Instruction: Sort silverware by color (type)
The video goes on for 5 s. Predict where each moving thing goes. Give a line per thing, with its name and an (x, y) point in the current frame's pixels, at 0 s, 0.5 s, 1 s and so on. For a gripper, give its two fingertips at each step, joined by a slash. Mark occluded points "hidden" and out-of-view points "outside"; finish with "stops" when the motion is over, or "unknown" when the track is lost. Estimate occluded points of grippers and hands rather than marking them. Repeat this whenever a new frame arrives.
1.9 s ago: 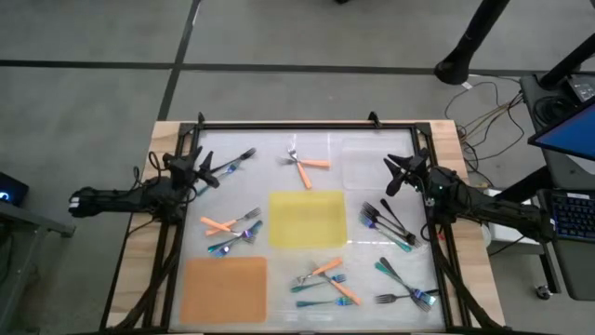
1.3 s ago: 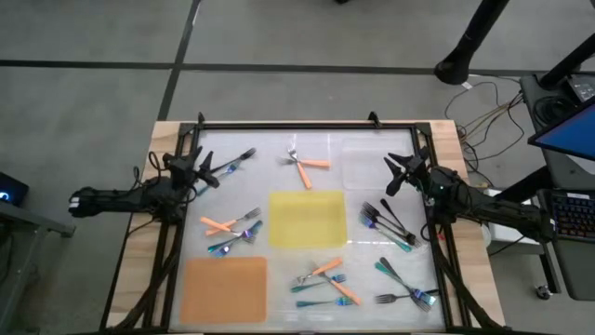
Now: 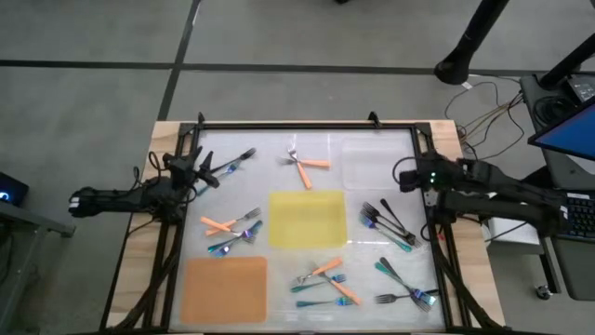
black fork: (402, 224) (402, 224) (402, 224) (402, 224) (402, 224) (402, 224) (400, 221) (389, 204) (378, 167) (380, 160) (375, 166)
robot's right gripper: (403, 182)/(406, 181) (393, 199)/(398, 197) (393, 207)/(399, 204) (389, 213)/(394, 210) (393, 215)/(397, 212) (395, 217)/(398, 214) (393, 216)/(394, 215) (376, 202)/(377, 202) (370, 149)/(370, 149) (374, 154)/(374, 153) (372, 157)/(374, 153)

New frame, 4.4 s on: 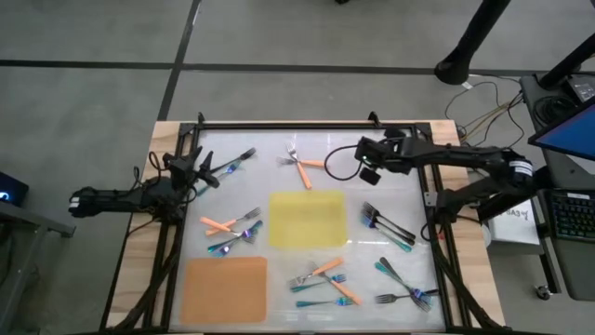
robot's left gripper: (203, 147)/(211, 151) (203, 147)/(211, 151) (203, 147)/(211, 151) (203, 147)/(211, 151) (204, 147)/(213, 151) (213, 150)/(220, 155) (210, 154)/(217, 159) (218, 173)/(225, 179) (212, 179)/(220, 183) (216, 175)/(222, 180) (215, 175)/(222, 180)

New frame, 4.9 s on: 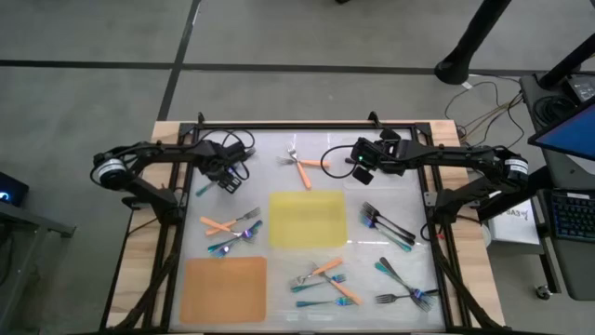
iridescent blue fork: (219, 178) (220, 177) (227, 179) (255, 190) (284, 201) (305, 212) (307, 226) stops
robot's left gripper: (215, 174)/(222, 179) (220, 180)/(220, 181) (225, 171)/(225, 171) (264, 159)/(264, 159) (304, 197)/(304, 197) (305, 213)/(305, 213) (300, 210)/(301, 216) (265, 205)/(266, 211) (233, 222)/(233, 227) (227, 228)/(227, 233) (224, 227)/(224, 232)

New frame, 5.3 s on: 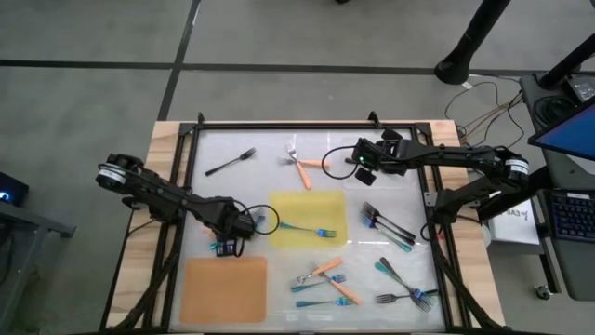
orange-handled fork: (229, 233) (229, 233) (213, 224) (199, 220) (192, 226) (210, 240) (235, 263) (231, 285) stops
iridescent blue fork: (235, 237) (238, 233) (229, 231) (224, 230) (231, 235) (241, 240) stops
iridescent blue fork: (241, 236) (243, 231) (233, 217) (236, 205) (247, 202) (252, 201) stops
robot's left gripper: (228, 230)/(229, 232) (229, 230)/(229, 231) (212, 222)/(212, 223) (195, 218)/(195, 219) (190, 228)/(190, 229) (214, 235)/(215, 237) (230, 275)/(230, 277) (229, 282)/(230, 286) (231, 277)/(232, 286) (244, 233)/(245, 242) (231, 195)/(234, 203)
robot's right gripper: (370, 154)/(372, 151) (370, 154)/(372, 151) (370, 154)/(372, 151) (370, 154)/(372, 151) (370, 154)/(372, 152) (370, 154)/(372, 152) (370, 154)/(372, 152) (370, 154)/(372, 152) (371, 155)/(373, 152) (386, 188)/(387, 185) (392, 202)/(394, 199)

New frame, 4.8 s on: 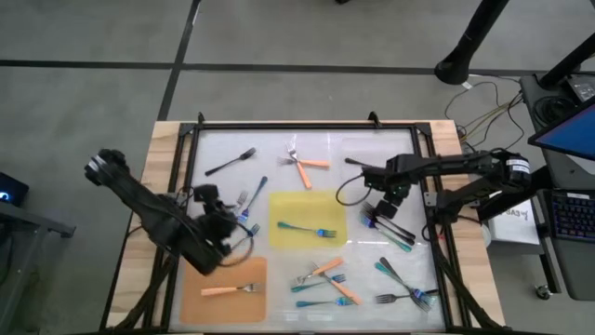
black fork: (387, 220) (387, 220) (387, 220) (387, 220) (387, 220) (387, 220) (387, 220) (387, 220) (386, 220) (384, 203) (382, 176)
robot's left gripper: (235, 204)/(237, 214) (242, 200)/(243, 210) (237, 177)/(242, 185) (242, 166)/(249, 172) (256, 171)/(263, 178) (247, 164)/(255, 169) stops
robot's right gripper: (395, 200)/(396, 197) (388, 203)/(390, 200) (380, 202)/(382, 200) (377, 207)/(381, 203) (383, 219)/(387, 214) (391, 221)/(395, 216) (386, 222)/(390, 217) (381, 218)/(386, 213) (381, 218)/(384, 215) (382, 216)/(382, 215) (382, 177)/(382, 177)

